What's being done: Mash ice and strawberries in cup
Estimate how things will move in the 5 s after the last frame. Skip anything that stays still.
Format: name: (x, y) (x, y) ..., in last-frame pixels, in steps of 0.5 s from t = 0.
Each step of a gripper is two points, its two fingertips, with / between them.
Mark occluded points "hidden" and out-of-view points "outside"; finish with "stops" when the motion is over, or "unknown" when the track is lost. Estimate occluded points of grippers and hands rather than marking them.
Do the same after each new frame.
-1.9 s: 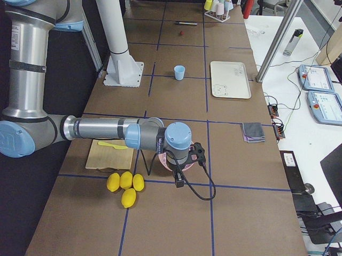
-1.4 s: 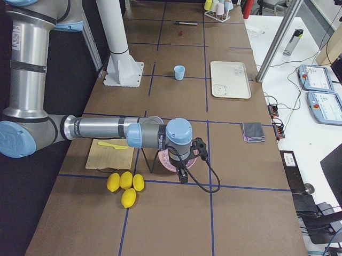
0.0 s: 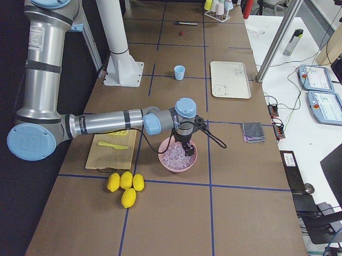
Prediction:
clear ice cube: (188, 153) (188, 153) (188, 153) (188, 153) (188, 153) (188, 147) (191, 126) (194, 106) (194, 87) (187, 72) (183, 67)
robot's right gripper: (178, 143)/(187, 155) (180, 143)/(189, 154) (179, 145)/(187, 155) (179, 146)/(186, 154) (179, 146)/(185, 153) (180, 148)/(183, 152) (187, 137)/(190, 141) (195, 108)/(197, 112) (193, 84)/(194, 88) (185, 66)/(185, 69) (183, 62)/(182, 64)

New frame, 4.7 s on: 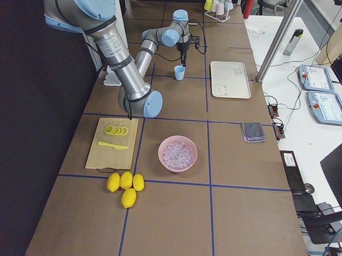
robot's right gripper: (184, 62)/(184, 65) (181, 63)/(181, 66) (180, 65)/(179, 69) (181, 61)/(181, 69) (189, 70)/(190, 79) (191, 93)/(194, 104) (185, 120)/(188, 133) (181, 135)/(183, 150) (184, 144)/(183, 158) (185, 149)/(183, 161) (183, 149)/(182, 159)

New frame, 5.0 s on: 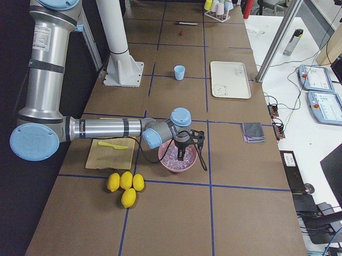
clear ice cube: (180, 160) (180, 158) (181, 156) (184, 148) (195, 119) (196, 98) (189, 82) (183, 67) (179, 69) hidden hidden
robot's right gripper: (183, 149)/(182, 159) (181, 151)/(180, 160) (180, 155)/(180, 158) (183, 148)/(183, 151) (193, 120)/(194, 123) (198, 93)/(198, 96) (188, 74)/(188, 76) (182, 65)/(182, 67) (179, 67)/(179, 69) (178, 64)/(178, 71) (182, 62)/(182, 70)

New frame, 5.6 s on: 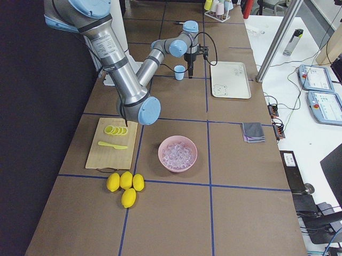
clear ice cube: (178, 155) (178, 155) (178, 155) (178, 155) (178, 155) (178, 155) (178, 155) (178, 155) (178, 155) (183, 150) (187, 141)
robot's right gripper: (190, 69)/(190, 78) (190, 92)/(194, 102) (183, 117)/(190, 130) (175, 134)/(182, 147) (175, 143)/(181, 156) (174, 143)/(179, 156) (172, 145)/(177, 156) (172, 146)/(176, 156) (173, 150)/(175, 154) (175, 148)/(177, 153) (186, 139)/(187, 143)

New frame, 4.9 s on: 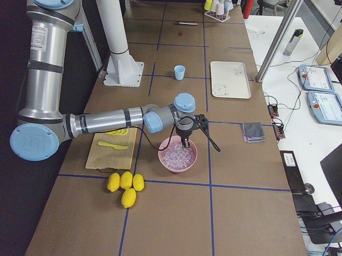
clear ice cube: (186, 146) (189, 129) (191, 112) (192, 94) (187, 76) (182, 67) (179, 67) (179, 69) hidden hidden hidden
robot's right gripper: (182, 143)/(183, 148) (195, 124)/(196, 129) (196, 106)/(196, 110) (191, 84)/(190, 88) (186, 69)/(186, 72) (182, 63)/(181, 66) (181, 64)/(180, 68) (184, 60)/(181, 68) (199, 68)/(198, 76) (209, 92)/(212, 103) (199, 126)/(206, 140)

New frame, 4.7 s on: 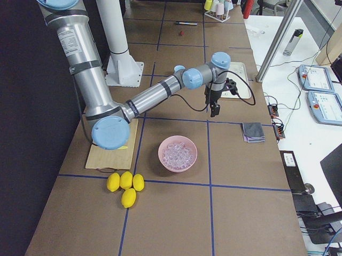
robot's left gripper: outside/(189, 2) outside/(191, 2) outside/(193, 2) outside/(195, 2) (194, 9)/(192, 13) (189, 21)/(188, 26) (187, 28)/(185, 32) (185, 30)/(183, 34) (183, 32)/(181, 35) (182, 33)/(181, 35) (184, 34)/(184, 36)
robot's right gripper: (207, 107)/(212, 119) (192, 139)/(199, 155) (171, 160)/(175, 179) stops

